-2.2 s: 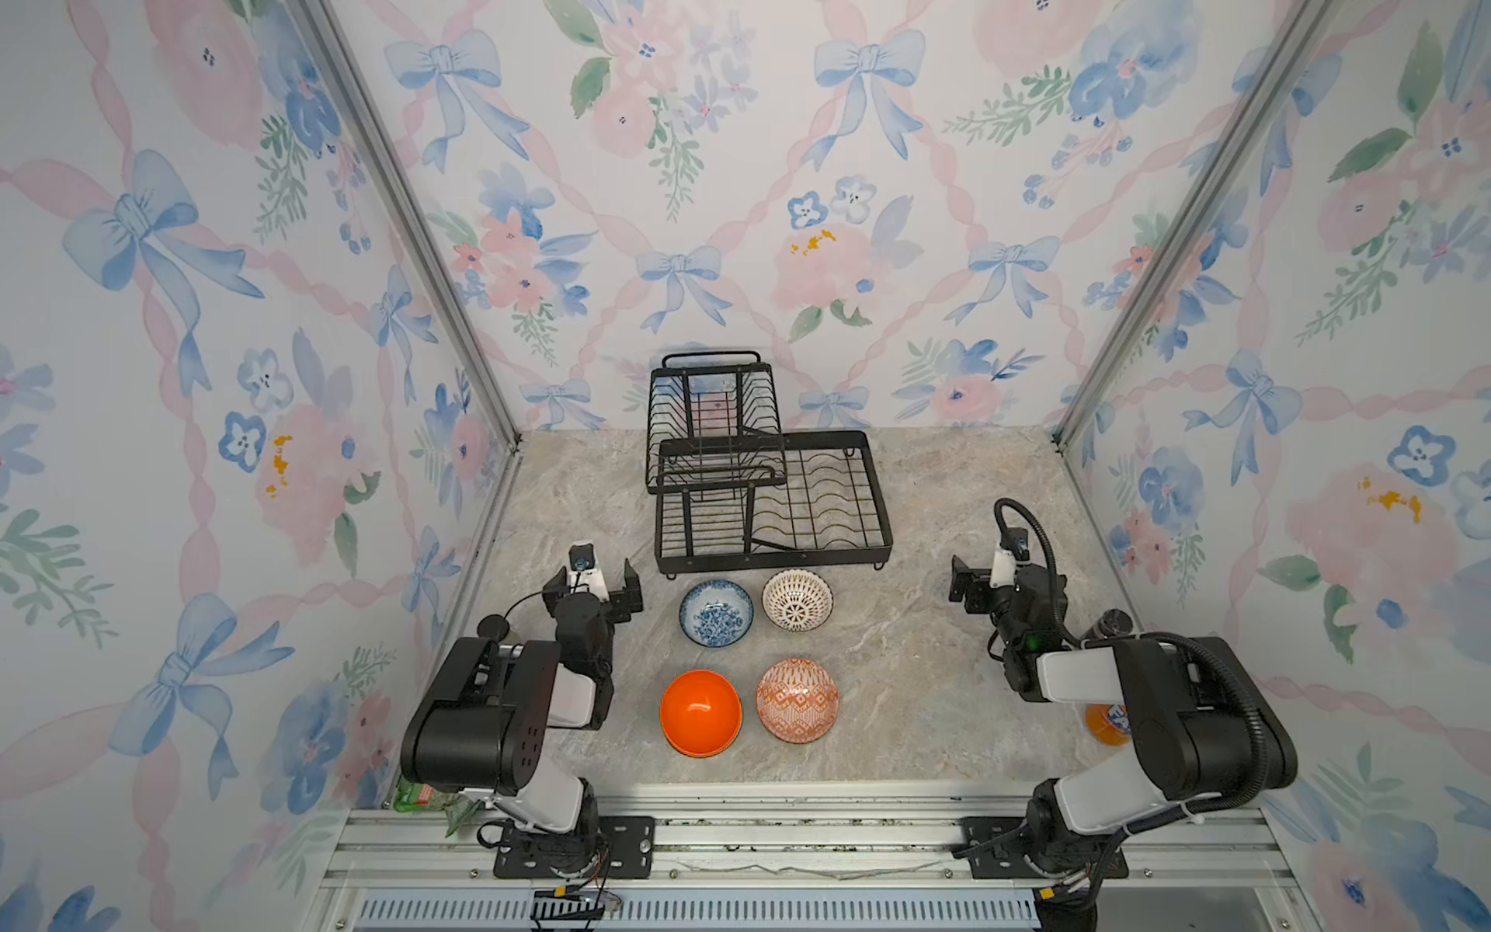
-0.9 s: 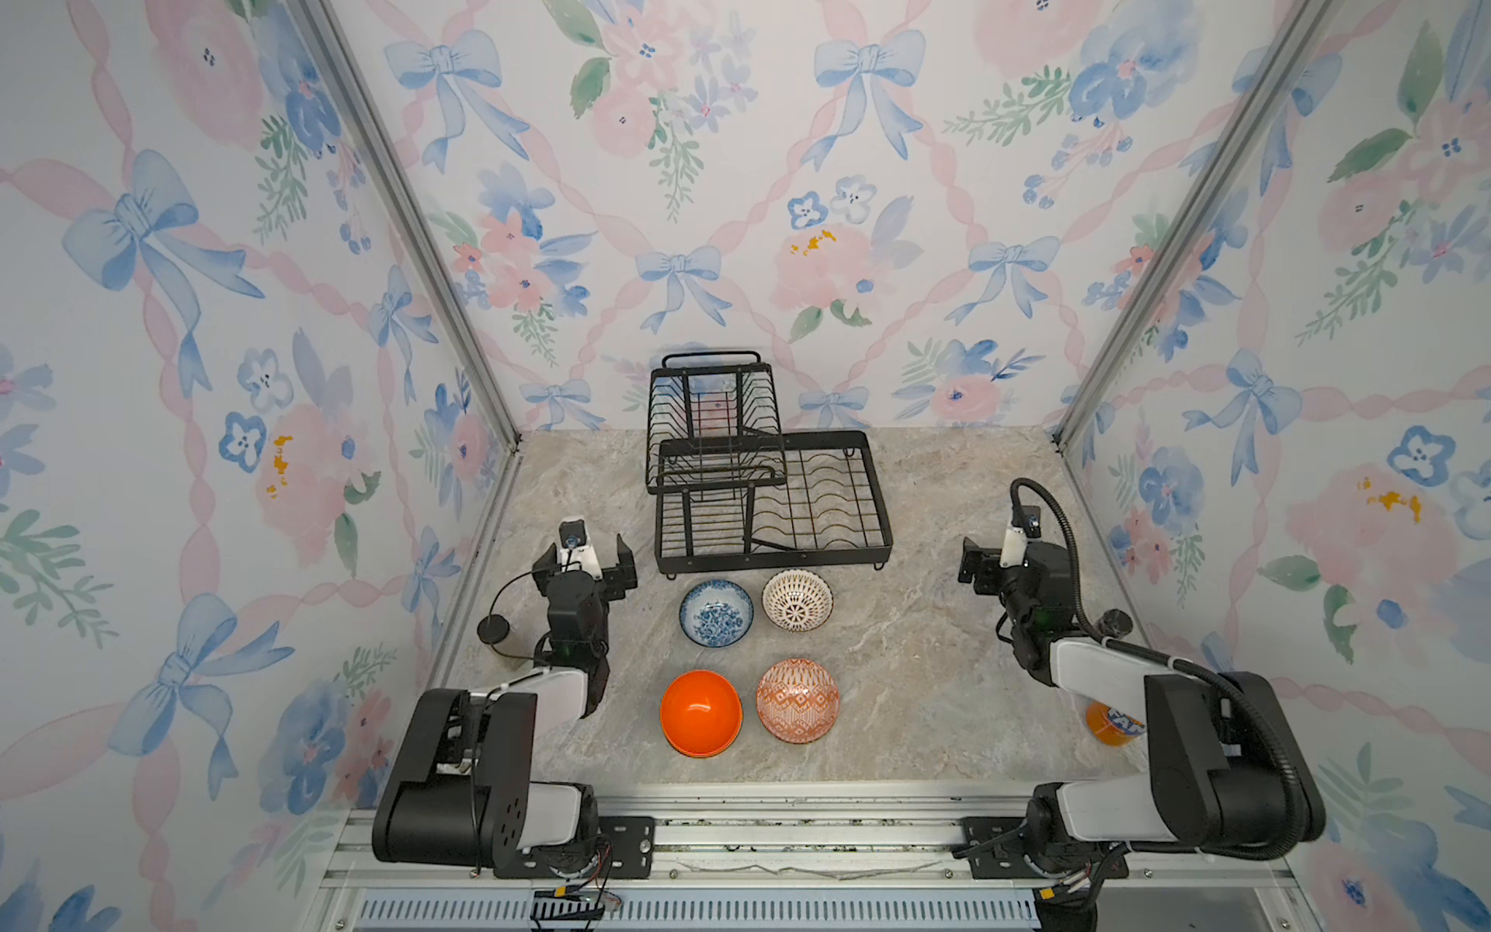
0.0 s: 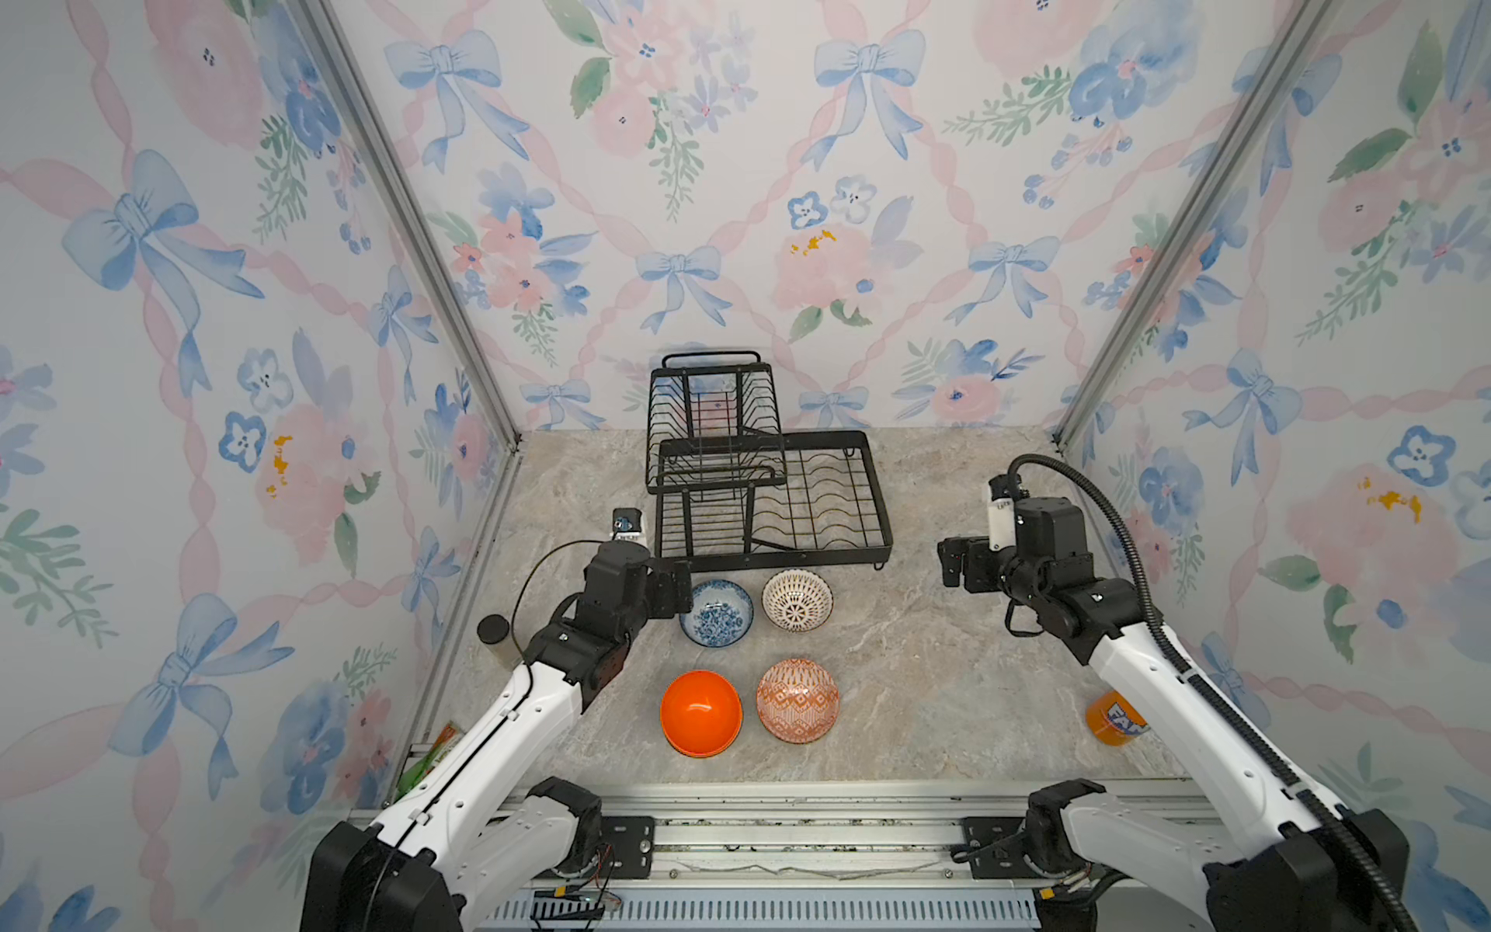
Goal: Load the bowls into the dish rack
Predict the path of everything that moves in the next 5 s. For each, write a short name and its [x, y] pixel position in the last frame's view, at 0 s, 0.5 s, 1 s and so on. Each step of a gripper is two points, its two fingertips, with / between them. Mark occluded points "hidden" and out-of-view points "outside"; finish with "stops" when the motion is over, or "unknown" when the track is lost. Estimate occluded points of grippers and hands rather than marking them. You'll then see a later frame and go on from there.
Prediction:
blue floral bowl: [715, 613] [715, 613] [715, 613] [715, 613] [715, 613] [715, 614] [717, 616] [714, 615] [708, 600] [737, 587] [777, 584]
left gripper: [690, 573]/[690, 603] [697, 592]/[694, 624] [702, 597]/[701, 630] [702, 597]/[701, 628] [697, 603]/[695, 631] [695, 610]/[690, 632] [698, 613]/[691, 629] [695, 612]/[688, 628] [688, 601]/[681, 617] [715, 589]/[707, 606] [755, 584]/[746, 600]
right gripper: [939, 545]/[946, 582] [929, 559]/[936, 596] [925, 562]/[933, 599] [925, 562]/[932, 599] [925, 562]/[932, 599] [925, 562]/[932, 599] [924, 562]/[932, 599] [921, 562]/[931, 599] [917, 562]/[927, 599] [903, 555]/[917, 594] [883, 552]/[903, 591]

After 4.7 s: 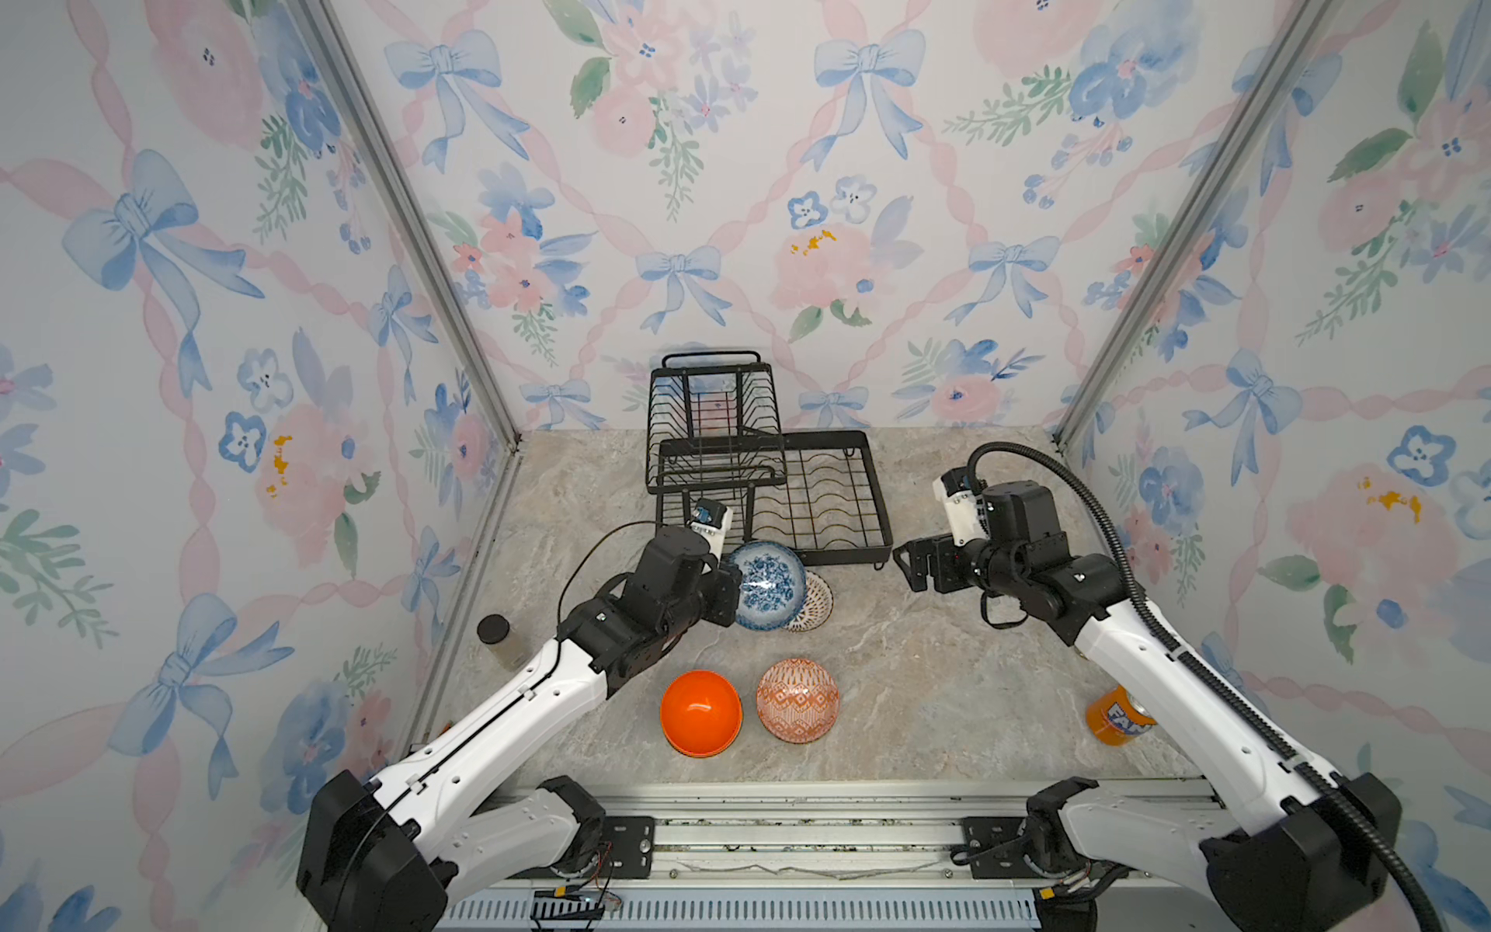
blue floral bowl: [764, 585] [787, 582] [811, 580] [814, 578] [815, 578] [817, 578] [819, 579] [825, 582] [830, 581] [837, 580] [847, 579]
left gripper: [741, 587]/[731, 603] [768, 581]/[758, 598] [794, 576]/[785, 592] [798, 573]/[788, 589] [801, 573]/[789, 589] [803, 573]/[791, 589] [805, 572]/[793, 591] [815, 562]/[799, 596] [819, 557]/[803, 599] [807, 556]/[795, 598] [762, 556]/[756, 596]
right gripper: [895, 550]/[911, 589] [874, 553]/[897, 593] [853, 557]/[883, 596] [843, 559]/[871, 596] [838, 559]/[865, 591] [841, 561]/[859, 584] [845, 563]/[857, 580] [850, 565]/[862, 582] [856, 565]/[868, 581] [862, 564]/[874, 580] [873, 562]/[885, 579]

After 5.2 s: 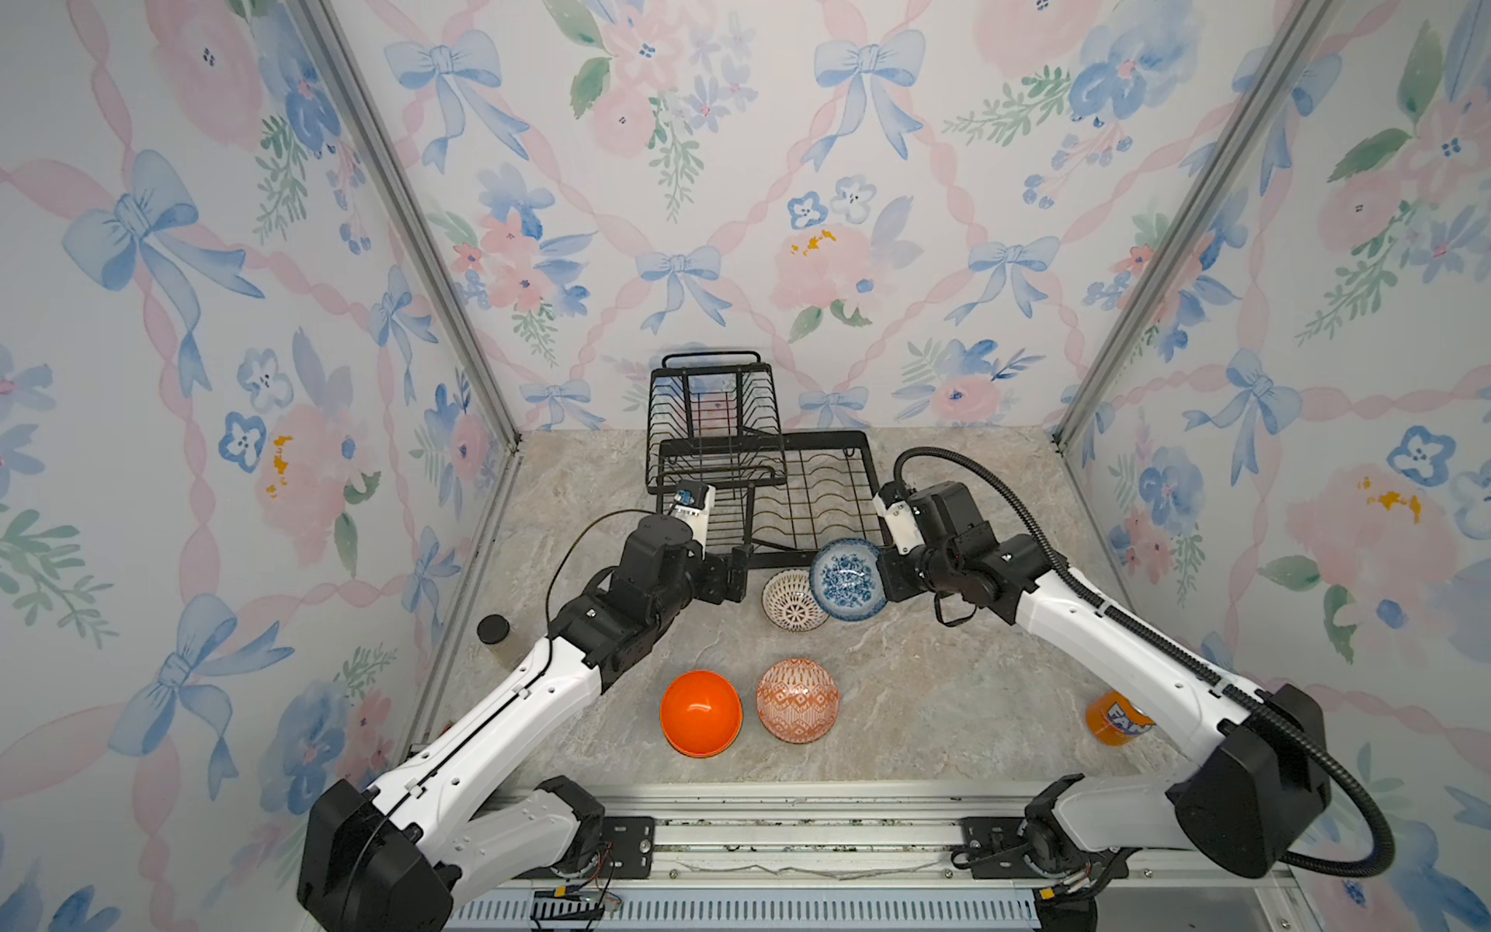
blue floral bowl: [850, 578] [860, 536] [839, 487] [811, 459] [787, 452] [775, 452] [771, 453] [767, 454] [764, 457] [761, 460] [760, 468]
right gripper: [876, 562]/[888, 578] [883, 529]/[892, 545] [857, 494]/[869, 501] [828, 468]/[840, 468] [802, 461]/[813, 457] [789, 461]/[801, 457] [785, 463]/[796, 458] [780, 464]/[792, 459] [778, 466]/[789, 462] [775, 470]/[787, 465] [771, 480]/[783, 473]

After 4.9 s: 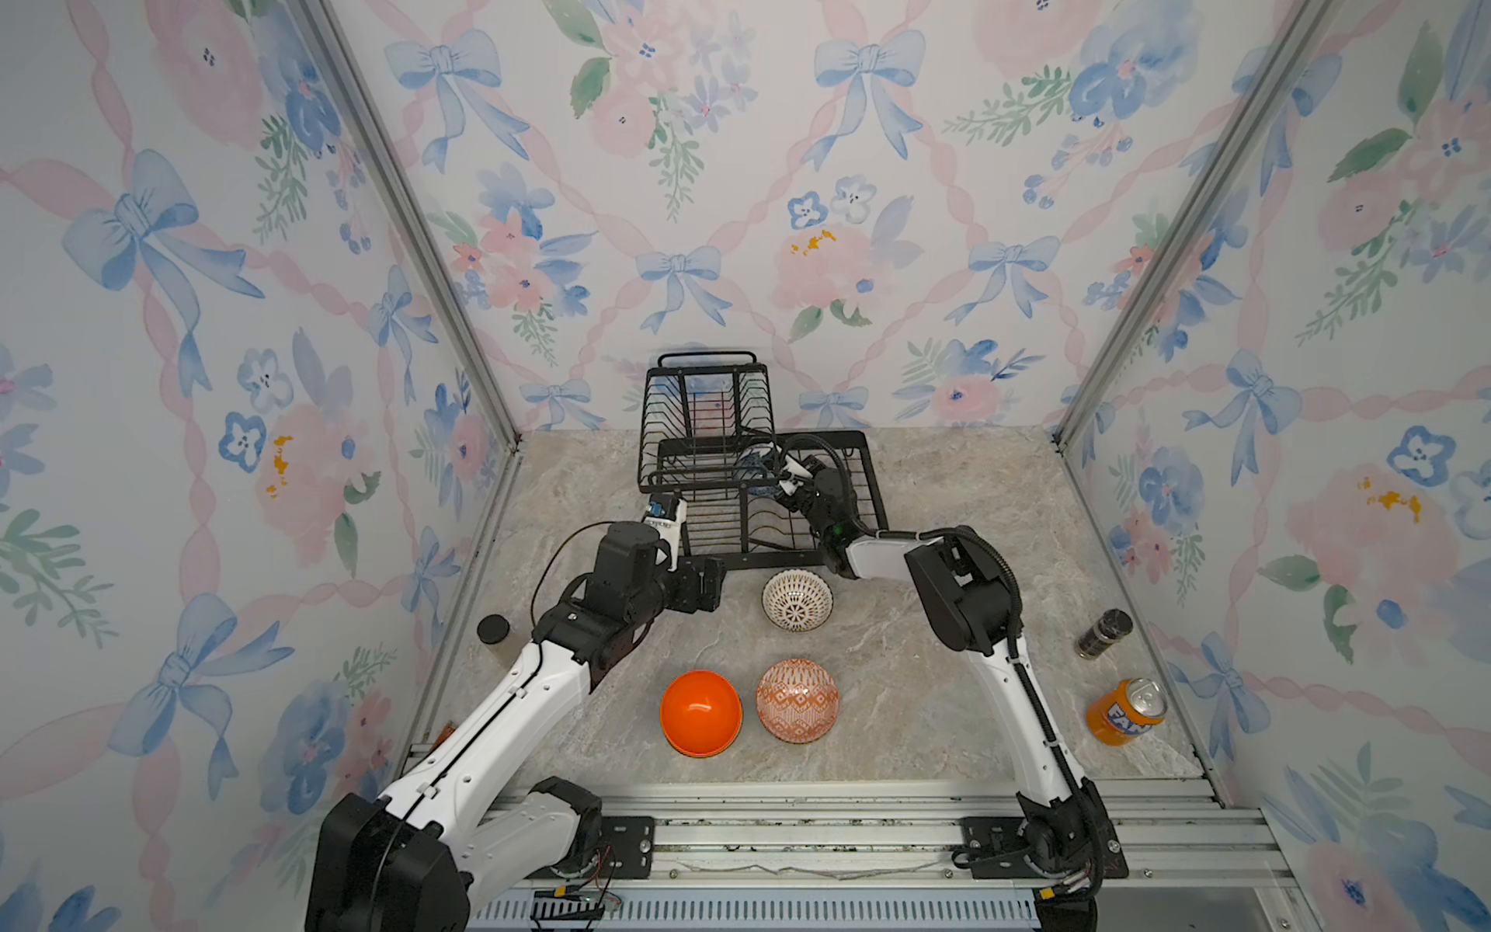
left gripper: [724, 569]/[718, 608] [722, 573]/[715, 613] [722, 573]/[715, 613] [720, 580]/[715, 620] [720, 580]/[715, 620] [720, 580]/[715, 620] [720, 580]/[715, 620] [720, 582]/[713, 622] [720, 596]/[713, 638] [720, 613]/[714, 655] [715, 624]/[711, 666]
right gripper: [771, 480]/[783, 473] [771, 480]/[783, 473] [771, 480]/[783, 473] [767, 482]/[780, 471] [762, 487]/[778, 466] [767, 492]/[783, 464] [787, 499]/[804, 466] [832, 515]/[839, 485] [876, 571]/[869, 538] [889, 600]/[875, 563] [888, 603]/[874, 566]

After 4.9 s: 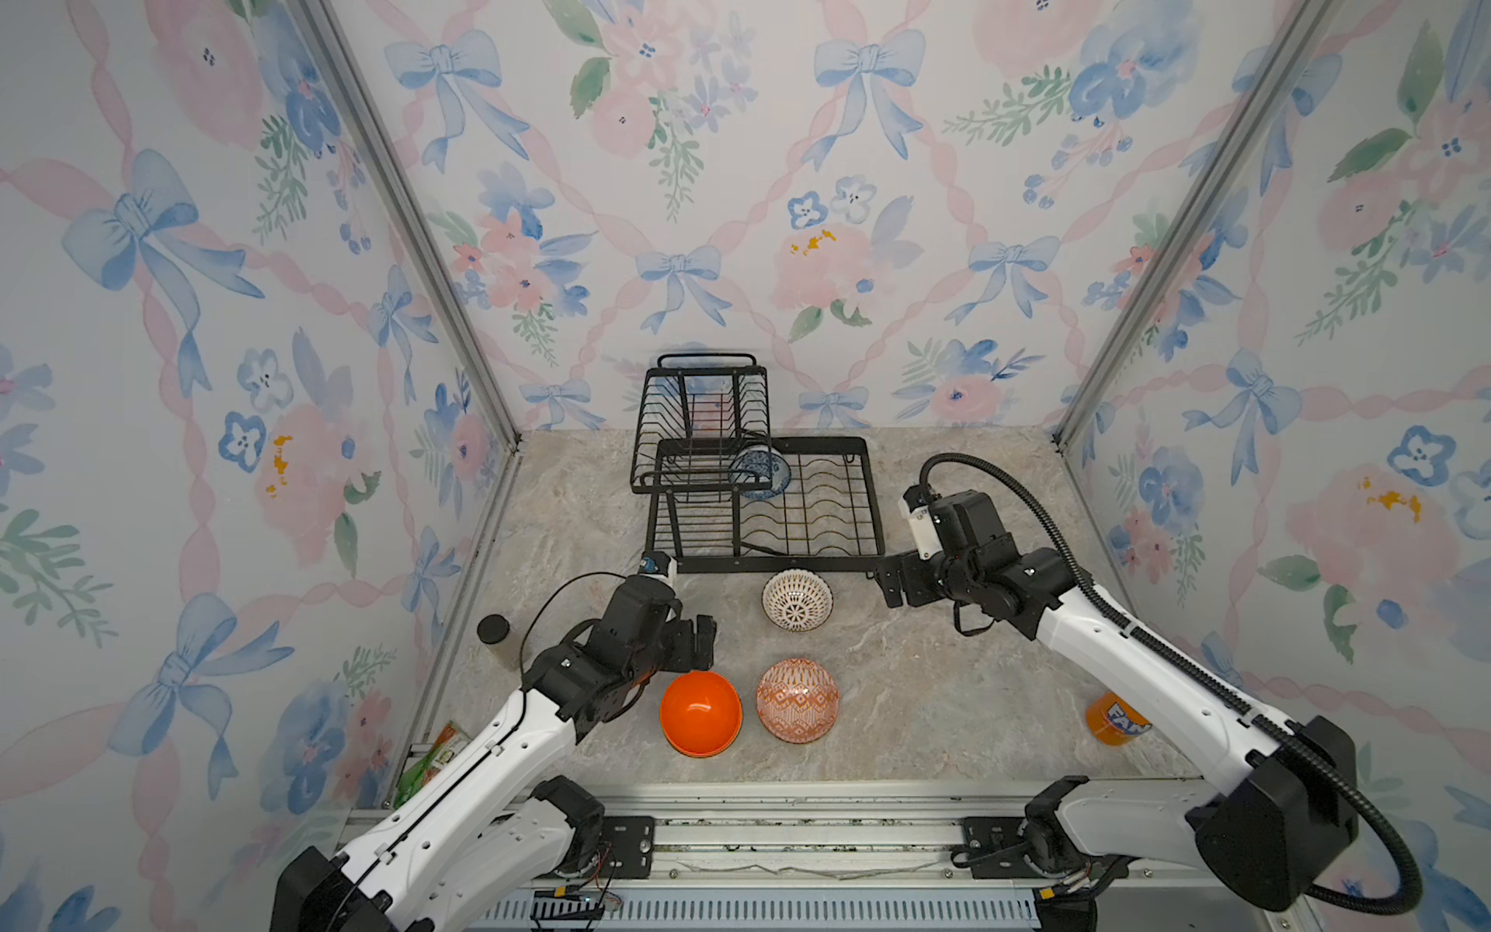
plain orange bowl: [701, 713] [701, 713] [701, 713] [701, 713] [701, 713] [704, 715] [705, 717] [710, 703] [716, 682] [716, 642] [737, 596]
left gripper: [715, 622]/[711, 664] [713, 632]/[711, 673] [710, 642]/[709, 683] [706, 657]/[703, 699] [704, 669]/[697, 711] [701, 683]/[692, 711] [701, 690]/[692, 711] [703, 686]/[692, 703] [705, 674]/[694, 688] [708, 639]/[696, 653] [728, 599]/[719, 613]

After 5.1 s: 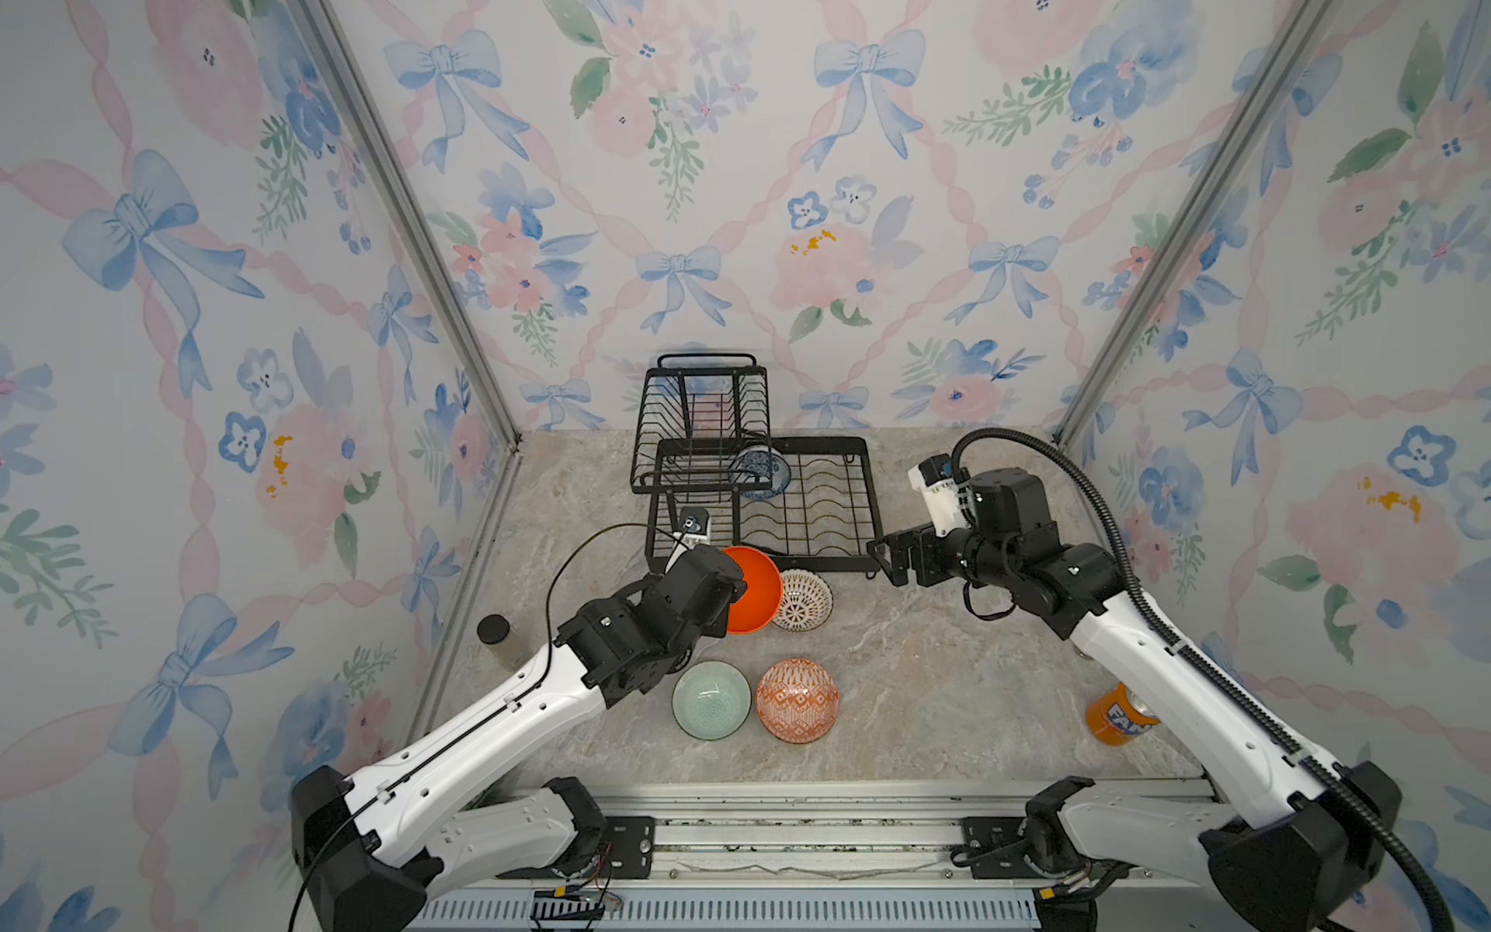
plain orange bowl: [741, 589] [806, 543] [833, 532] [841, 525] [844, 532] [846, 537] [847, 527] [846, 501] [841, 462] [826, 446] [822, 452]
left gripper: [731, 594]/[722, 608] [799, 548]/[790, 562] [824, 532]/[813, 551] [831, 527]/[815, 564] [826, 543]/[811, 583] [822, 563]/[806, 605] [800, 571]/[785, 615] [789, 576]/[774, 620] [788, 576]/[771, 620] [782, 582]/[766, 627] [774, 582]/[760, 627]
right gripper: [892, 582]/[867, 545] [881, 578]/[846, 536] [872, 543]/[848, 510] [876, 528]/[864, 511] [877, 535]/[866, 518] [879, 539]/[867, 523] [880, 529]/[870, 513] [876, 506]/[866, 494] [867, 473]/[856, 468] [854, 455]/[842, 460] [846, 459]/[834, 466]

